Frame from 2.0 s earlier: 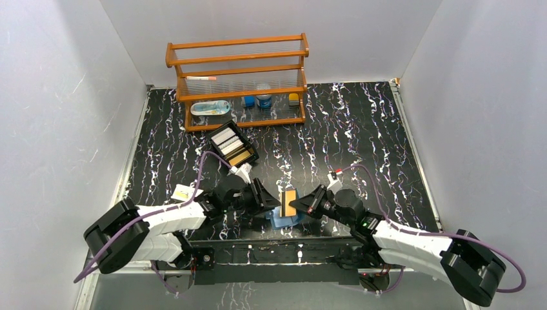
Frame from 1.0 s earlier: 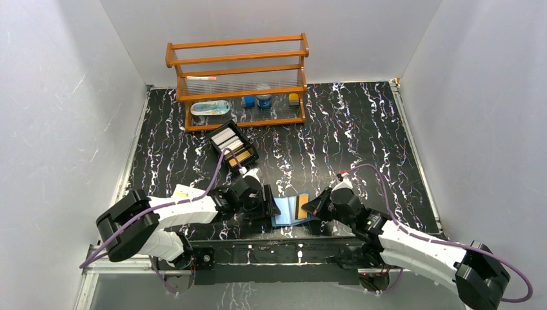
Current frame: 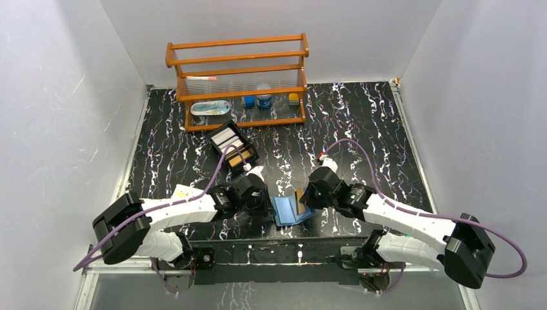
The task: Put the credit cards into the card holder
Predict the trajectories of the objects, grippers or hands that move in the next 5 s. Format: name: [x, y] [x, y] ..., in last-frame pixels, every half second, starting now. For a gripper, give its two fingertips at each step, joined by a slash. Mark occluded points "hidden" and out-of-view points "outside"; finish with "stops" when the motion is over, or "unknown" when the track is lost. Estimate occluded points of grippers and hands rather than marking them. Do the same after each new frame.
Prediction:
gold credit card with black stripe: [300, 201] [300, 200] [300, 197] [298, 202] [295, 207] [295, 207] [294, 207] stops
robot's left gripper: [275, 213]/[275, 213] [273, 214]/[273, 214] [274, 212]/[274, 212] [272, 213]/[272, 213] [268, 218]/[268, 218] stops
robot's right gripper: [301, 200]/[301, 200] [308, 201]/[308, 201] [305, 197]/[305, 197] [298, 203]/[298, 203] [296, 206]/[296, 206] [296, 204]/[296, 204] [296, 207]/[296, 207] [295, 207]/[295, 207] [296, 207]/[296, 207] stops

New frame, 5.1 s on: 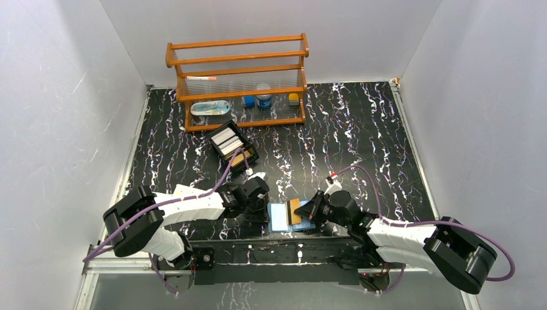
gold credit card with black stripe: [294, 212] [292, 212] [295, 215] [293, 215] [292, 215] [292, 215] [290, 215] [283, 216] [281, 216] stops
robot's left gripper: [268, 220]/[268, 220] [268, 220]/[268, 220] [269, 220]/[269, 220] [269, 220]/[269, 220] [269, 220]/[269, 220] [270, 220]/[270, 220] [270, 220]/[270, 220] [269, 220]/[269, 220] [263, 219]/[266, 219] [260, 190]/[271, 192] [229, 147]/[238, 151]
robot's right gripper: [296, 211]/[296, 211] [294, 211]/[294, 211] [297, 214]/[297, 214] [295, 214]/[295, 214] [294, 215]/[294, 215] [294, 213]/[299, 215] [287, 214]/[294, 215] [282, 215]/[288, 216] [285, 212]/[292, 213] [290, 214]/[296, 214] [290, 214]/[296, 214]

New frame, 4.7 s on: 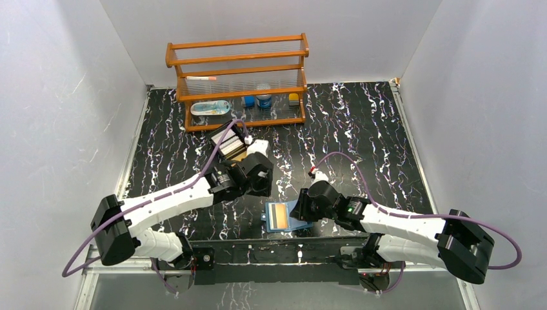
black box of cards: [232, 146] [232, 146] [232, 146] [231, 144] [231, 143] [230, 142] [229, 142] [227, 141] [226, 140] stops
robot's left gripper: [258, 185]/[269, 187] [228, 144]/[238, 148] [226, 139]/[236, 147] [227, 138]/[234, 144] [227, 137]/[231, 141] [224, 136]/[232, 145] [227, 137]/[229, 139] [227, 136]/[228, 137] [221, 137]/[228, 146] [222, 137]/[223, 139] [224, 135]/[224, 135]

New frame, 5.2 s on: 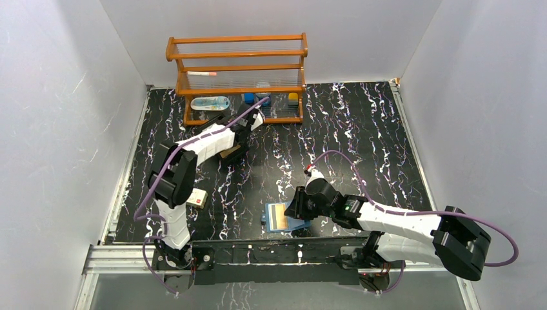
black box of cards: [223, 140] [224, 140] [224, 140] [225, 142] [227, 156] [228, 171] stops
robot's left gripper: [224, 135]/[224, 135] [212, 135]/[219, 139] [200, 142]/[213, 144] [210, 150]/[211, 150] [208, 174]/[209, 174] [212, 176]/[221, 174] [220, 160]/[234, 171] [226, 163]/[234, 181] [229, 169]/[233, 181] [226, 168]/[230, 180] [226, 169]/[227, 174]

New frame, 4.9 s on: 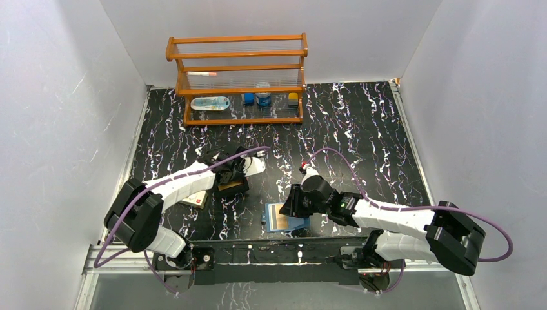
black box of cards: [227, 171] [226, 170] [226, 170] [226, 170] [226, 169] [225, 166] [225, 164] [225, 163] [225, 161] [224, 159] [223, 156]
robot's left gripper: [226, 169]/[227, 173] [224, 164]/[225, 169] [226, 166]/[226, 166] [227, 170]/[227, 170] [225, 167]/[227, 177] [223, 159]/[224, 167] [222, 159]/[222, 161] [224, 157]/[227, 165] [221, 158]/[224, 170] [220, 155]/[221, 158] [219, 154]/[220, 158]

